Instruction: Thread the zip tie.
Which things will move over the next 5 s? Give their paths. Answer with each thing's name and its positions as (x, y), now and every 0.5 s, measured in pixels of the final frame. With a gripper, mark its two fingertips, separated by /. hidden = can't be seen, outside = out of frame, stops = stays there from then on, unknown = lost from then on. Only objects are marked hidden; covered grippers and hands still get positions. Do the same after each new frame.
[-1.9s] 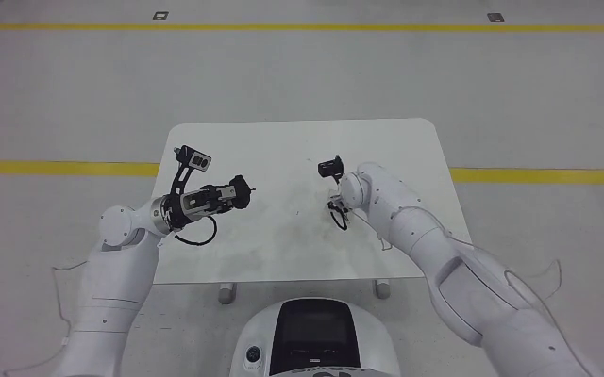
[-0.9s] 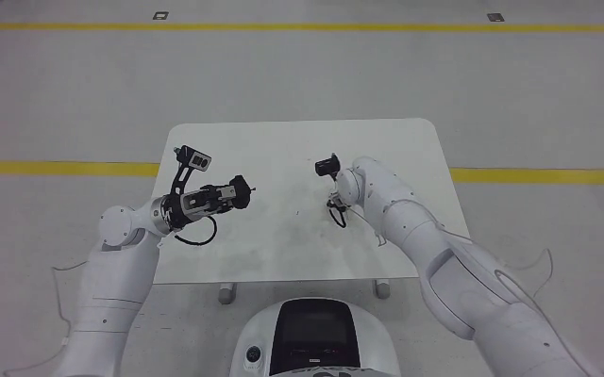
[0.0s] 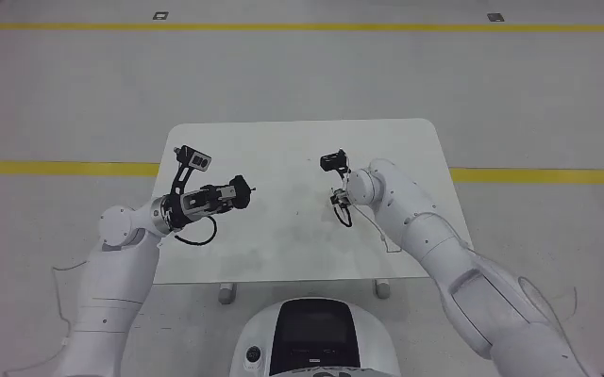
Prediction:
thin black zip tie: (332, 201) (332, 201) (332, 201) (331, 201) (331, 201) (331, 201) (332, 196) (332, 190) (327, 187) (312, 184) (297, 181)
robot's right gripper: (335, 200)/(336, 200) (335, 200)/(336, 200) (333, 198)/(333, 198) (326, 199)/(339, 196) (328, 202)/(335, 200) (329, 203)/(332, 203) (330, 198)/(331, 198) (332, 190)/(332, 190) (325, 188)/(325, 188) (316, 186)/(317, 186) (293, 185)/(294, 184)

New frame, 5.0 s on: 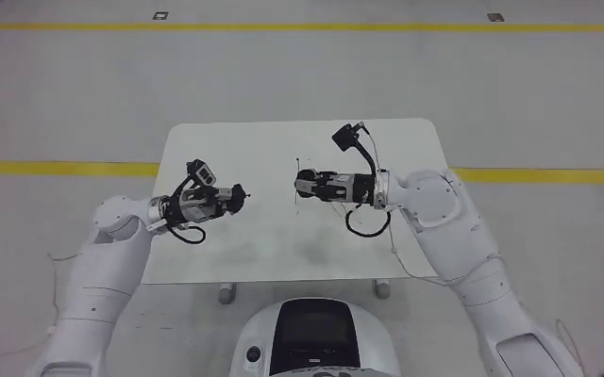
thin black zip tie: (297, 181) (283, 181) (268, 181) (265, 181) (261, 180) (258, 180) (255, 185) stops
small black zip tie head: (247, 195) (255, 200) (262, 205) (259, 206) (255, 208) stops
robot's left gripper: (245, 194)/(245, 194) (251, 198)/(251, 198) (260, 203)/(260, 202) (259, 205)/(259, 204) (259, 205)/(258, 205) (250, 207)/(250, 207) stops
robot's right gripper: (293, 185)/(294, 184) (275, 190)/(275, 190) (265, 186)/(265, 186) (255, 184)/(255, 184) (251, 184)/(251, 184) (254, 184)/(254, 183) (251, 189)/(251, 189) stops

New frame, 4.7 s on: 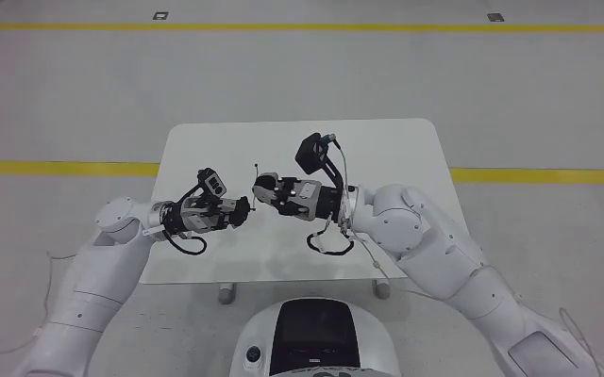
thin black zip tie: (256, 187) (258, 188) (260, 188) (262, 189) (262, 191) (262, 192) (261, 193) (261, 195) (263, 197) (253, 187) (240, 174)
small black zip tie head: (252, 209) (252, 209) (253, 209) (253, 209) (254, 210) (255, 210) (256, 210) (257, 211) (257, 210) (249, 201) (239, 190)
robot's left gripper: (251, 208)/(250, 207) (251, 208)/(250, 207) (254, 207)/(254, 207) (252, 206)/(252, 206) (254, 207)/(254, 206) (254, 206)/(254, 205) (255, 206)/(255, 206) (256, 207)/(256, 206) (257, 207)/(257, 207) (250, 202)/(250, 202) (241, 192)/(241, 191)
robot's right gripper: (252, 190)/(252, 190) (253, 193)/(253, 192) (252, 196)/(252, 196) (259, 194)/(259, 194) (256, 196)/(257, 195) (257, 196)/(257, 195) (257, 199)/(257, 199) (255, 201)/(255, 200) (257, 202)/(257, 201) (256, 226)/(274, 188) (260, 225)/(284, 177)

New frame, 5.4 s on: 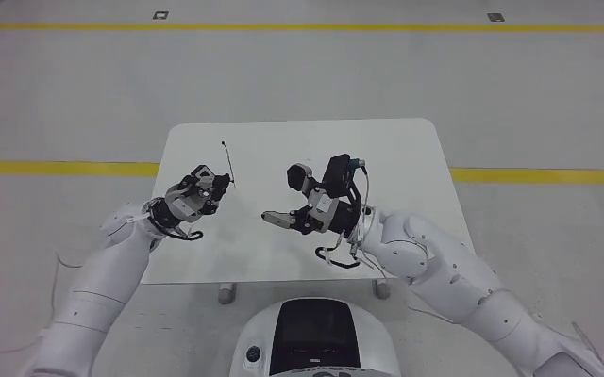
thin black zip tie: (229, 164) (227, 163) (226, 161) (229, 161) (232, 162) (238, 162) (242, 162) (241, 159) (241, 159) (241, 161) (237, 163)
small black zip tie head: (231, 181) (231, 180) (231, 178) (234, 178) (238, 178) (245, 178) stops
robot's left gripper: (230, 181)/(230, 181) (230, 180)/(230, 180) (229, 180)/(229, 180) (230, 179)/(230, 179) (234, 179)/(234, 179) (244, 179)/(243, 179) stops
robot's right gripper: (263, 221)/(290, 171) (259, 225)/(283, 178) (260, 203)/(272, 180) (281, 174)/(270, 189) (289, 156)/(266, 189) (295, 149)/(259, 191) (289, 151)/(255, 188) (275, 161)/(252, 186) (265, 167)/(252, 181) (261, 169)/(250, 181) (255, 172)/(251, 176)

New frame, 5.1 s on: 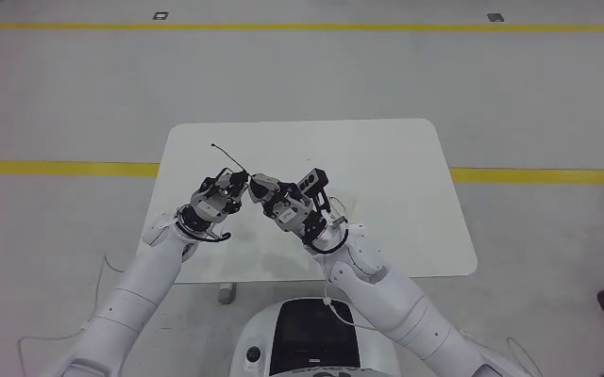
thin black zip tie: (236, 163) (239, 170) (244, 173) (250, 174) (254, 175) (257, 175) (260, 176) (263, 177) (267, 179) stops
robot's right gripper: (253, 174)/(252, 175) (258, 173)/(257, 173) (262, 172)/(262, 173) (267, 172)/(267, 173) (270, 173)/(270, 174) (275, 174)/(275, 174) (276, 175)/(276, 175) (278, 177)/(277, 177) (279, 178)/(279, 179) stops

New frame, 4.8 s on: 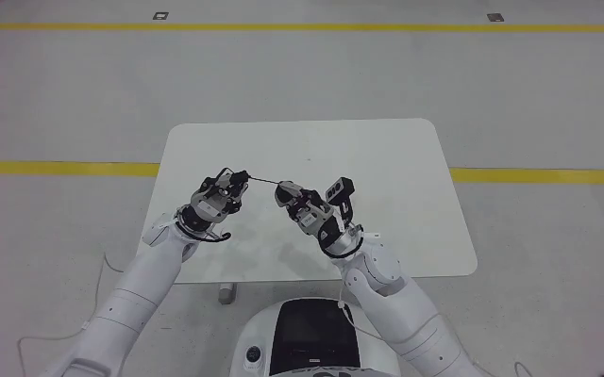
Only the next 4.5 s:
thin black zip tie: (268, 180) (267, 183) (266, 184) (256, 188) (257, 188) (254, 186) (252, 186) (248, 185) (244, 185) (241, 185)
small black zip tie head: (249, 176) (249, 176) (249, 176) (248, 175) (248, 173) (249, 172) (249, 176) (244, 175) (241, 174) (237, 174)
robot's left gripper: (246, 176)/(246, 176) (246, 176)/(246, 176) (246, 176)/(246, 176) (246, 176)/(246, 176) (246, 176)/(246, 176) (250, 175)/(250, 175) (248, 177)/(248, 177) (237, 174)/(237, 174) stops
robot's right gripper: (280, 181)/(280, 181) (278, 183)/(278, 184) (278, 186)/(278, 186) (282, 186)/(281, 187) (302, 170)/(283, 202) (309, 167)/(315, 182) (316, 164)/(327, 175) (321, 163)/(347, 164) stops

